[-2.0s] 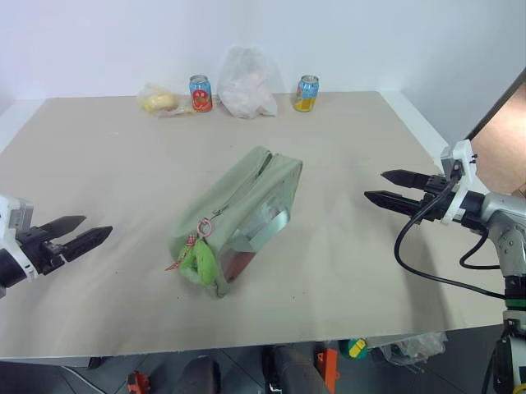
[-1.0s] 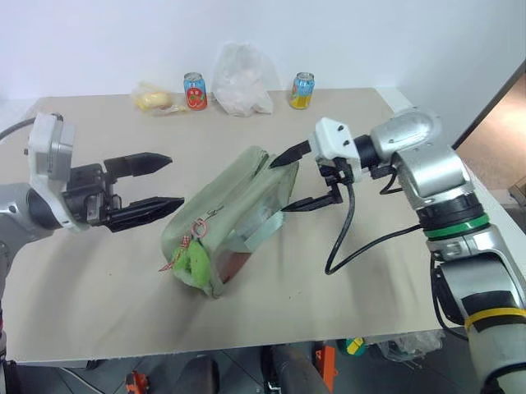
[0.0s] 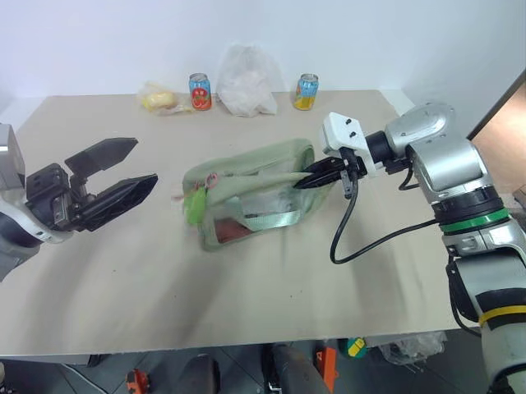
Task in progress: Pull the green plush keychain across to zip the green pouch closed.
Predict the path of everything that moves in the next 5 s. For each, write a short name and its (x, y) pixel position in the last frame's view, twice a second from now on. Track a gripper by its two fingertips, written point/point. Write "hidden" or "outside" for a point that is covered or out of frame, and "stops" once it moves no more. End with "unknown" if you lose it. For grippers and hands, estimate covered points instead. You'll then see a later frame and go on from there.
green zip pouch: (255, 194) (243, 195) (233, 200) (233, 200) (235, 200) stops
green plush keychain: (196, 204) (168, 188) (154, 198) (156, 198) (157, 197) (160, 196) (161, 199) (163, 197) (167, 193) (183, 192) (210, 208)
left gripper: (138, 141)/(158, 176) (146, 146)/(167, 180) (145, 145)/(166, 177) (155, 144)/(174, 178) (174, 149)/(190, 186) (157, 165)/(171, 190) (122, 180)/(131, 184) (136, 189)/(139, 190) (148, 188)/(150, 190) (160, 166)/(163, 169) (174, 119)/(178, 122)
right gripper: (299, 173)/(293, 186) (280, 167)/(272, 183) (260, 176)/(254, 202) (289, 148)/(283, 171) (310, 166)/(303, 188) (300, 176)/(290, 192) (302, 181)/(291, 192) stops

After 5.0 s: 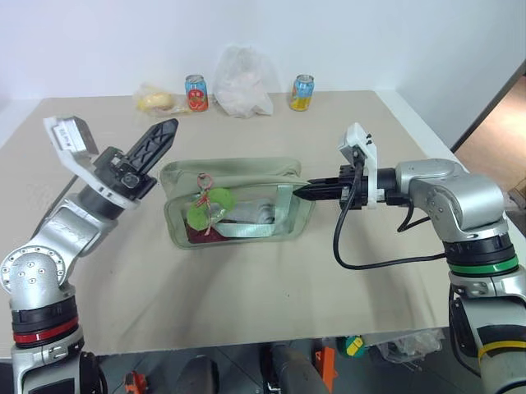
green plush keychain: (210, 208) (207, 209) (207, 209) (207, 209) (209, 209) (213, 209) (212, 187) (210, 165) stops
left gripper: (174, 119)/(178, 122) (165, 192)/(175, 200) (173, 241)/(182, 257) (182, 225)/(191, 233) (188, 216)/(197, 221) (196, 212)/(201, 213) (203, 188)/(207, 190) (210, 164)/(214, 166) (179, 180)/(188, 185) (139, 200)/(153, 210) (159, 206)/(169, 213)

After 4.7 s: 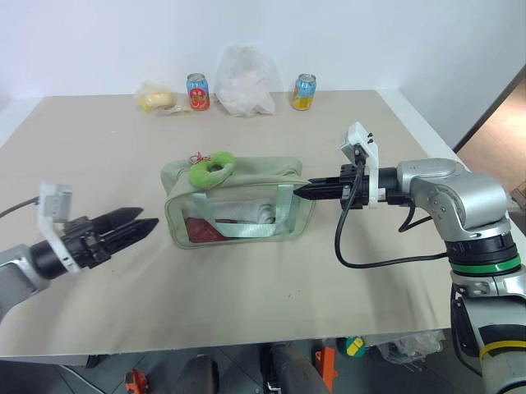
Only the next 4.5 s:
green zip pouch: (238, 203) (239, 202) (241, 201) (246, 201) (250, 201) (252, 201) (253, 201) (254, 200) (250, 201) (246, 203)
green plush keychain: (212, 170) (213, 166) (213, 166) (218, 165) (222, 165) (242, 155) (267, 143) (321, 143) (320, 176) (319, 208)
left gripper: (143, 209)/(159, 220) (169, 204)/(176, 208) (180, 204)/(183, 205) (185, 204)/(189, 205) (190, 203)/(193, 205) (191, 203)/(195, 205) (192, 204)/(196, 206) (192, 204)/(196, 206) (184, 205)/(192, 209) (176, 206)/(189, 211)
right gripper: (306, 181)/(293, 192) (308, 182)/(295, 194) (312, 185)/(298, 206) (279, 161)/(275, 202) (232, 142)/(233, 189) (244, 135)/(243, 170) (271, 130)/(267, 151) (328, 140)/(321, 149) (332, 158)/(322, 172) (337, 176)/(324, 195)

